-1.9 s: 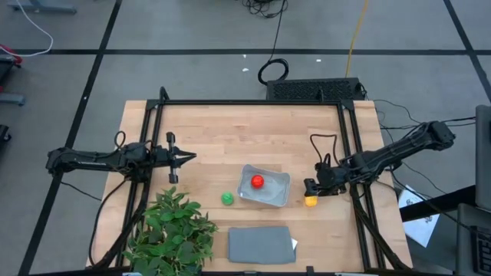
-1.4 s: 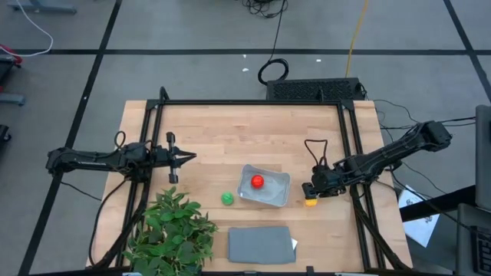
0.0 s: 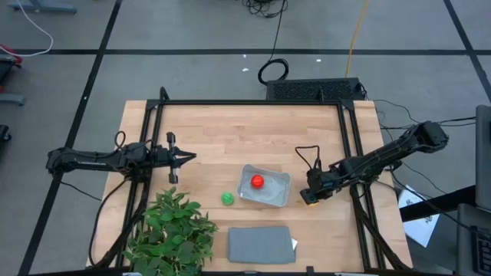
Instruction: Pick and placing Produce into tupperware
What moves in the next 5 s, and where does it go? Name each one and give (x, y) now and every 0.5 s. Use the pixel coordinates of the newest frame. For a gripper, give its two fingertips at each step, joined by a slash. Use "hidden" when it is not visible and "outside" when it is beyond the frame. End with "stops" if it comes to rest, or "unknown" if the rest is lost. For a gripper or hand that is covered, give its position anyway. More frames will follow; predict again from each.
yellow toy pineapple: (311, 197) (304, 188) (298, 180) (297, 175) (296, 172) (285, 163) (275, 165) (273, 172) (272, 178) (272, 184) (275, 186)
robot's right gripper: (307, 202)/(313, 200) (302, 193)/(307, 191) (298, 186)/(299, 181) (297, 180)/(296, 172) (296, 179)/(295, 170) (286, 171)/(286, 163) (278, 172)/(278, 164) (274, 176)/(273, 168) (275, 185)/(271, 177) (274, 187)/(269, 180) (276, 190)/(271, 183)

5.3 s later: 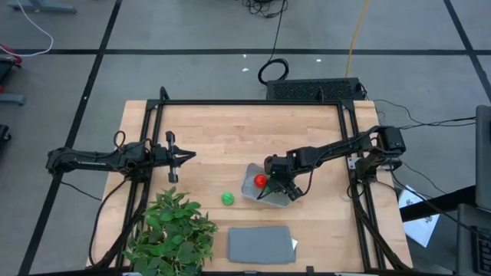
robot's right gripper: (277, 191)/(272, 184) (278, 191)/(272, 182) (279, 191)/(273, 181) (281, 192)/(274, 180) (279, 191)/(272, 177) (259, 167)/(258, 162) (258, 156)/(258, 156) (256, 163)/(256, 163) (255, 167)/(255, 167) (256, 159)/(256, 159) (265, 148)/(265, 148)

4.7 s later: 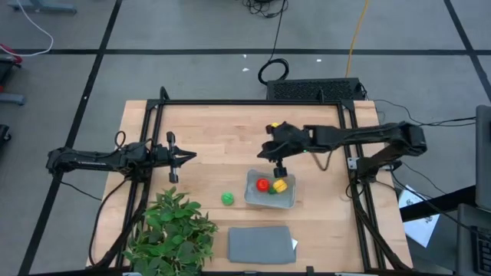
robot's left gripper: (196, 154)/(197, 155) (196, 154)/(197, 155) (196, 154)/(197, 156) (196, 154)/(196, 156) (196, 154)/(196, 156) (197, 155)/(197, 156) (197, 155)/(197, 157) (202, 157)/(202, 158) (213, 162)/(213, 164) (221, 170)/(221, 171) (226, 187)/(225, 188)
robot's right gripper: (258, 157)/(258, 157) (274, 139)/(274, 139) (296, 146)/(296, 146) (307, 151)/(307, 151) (309, 148)/(309, 148) (307, 150)/(307, 150) stops

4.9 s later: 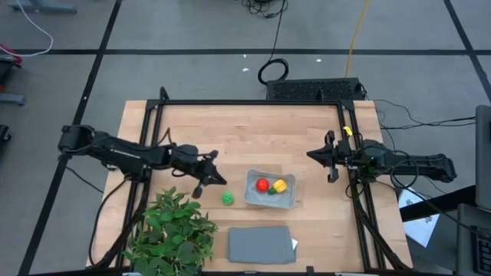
robot's left gripper: (227, 183)/(227, 184) (223, 195)/(222, 196) (224, 190)/(223, 192) (225, 190)/(218, 204) (228, 185)/(222, 204) (231, 190)/(225, 207) (233, 190)/(227, 208) (233, 189)/(228, 206) (232, 191)/(227, 207) (232, 194)/(229, 204) (235, 187)/(231, 197)

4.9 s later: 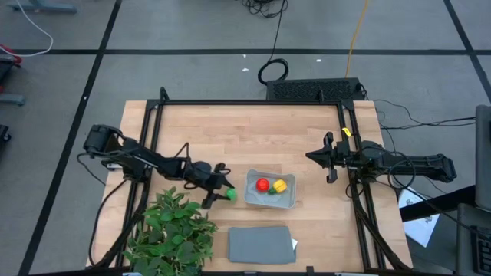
round green toy fruit: (231, 194) (234, 184) (237, 175) (242, 169) (255, 177) (267, 186) (268, 191) (265, 194) stops
robot's left gripper: (235, 191)/(231, 200) (231, 170)/(228, 180) (233, 160)/(231, 171) (245, 165)/(243, 175) (265, 175)/(262, 185) (274, 182)/(269, 192) (273, 188)/(268, 197) (270, 191)/(264, 200) (270, 190)/(265, 199) (271, 190)/(264, 201) (272, 184)/(264, 196)

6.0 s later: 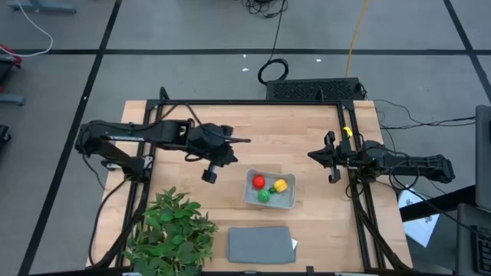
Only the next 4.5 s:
robot's left gripper: (239, 160)/(239, 160) (216, 150)/(216, 150) (203, 157)/(203, 157) (199, 160)/(199, 160) (198, 166)/(198, 166) (191, 162)/(191, 162) stops

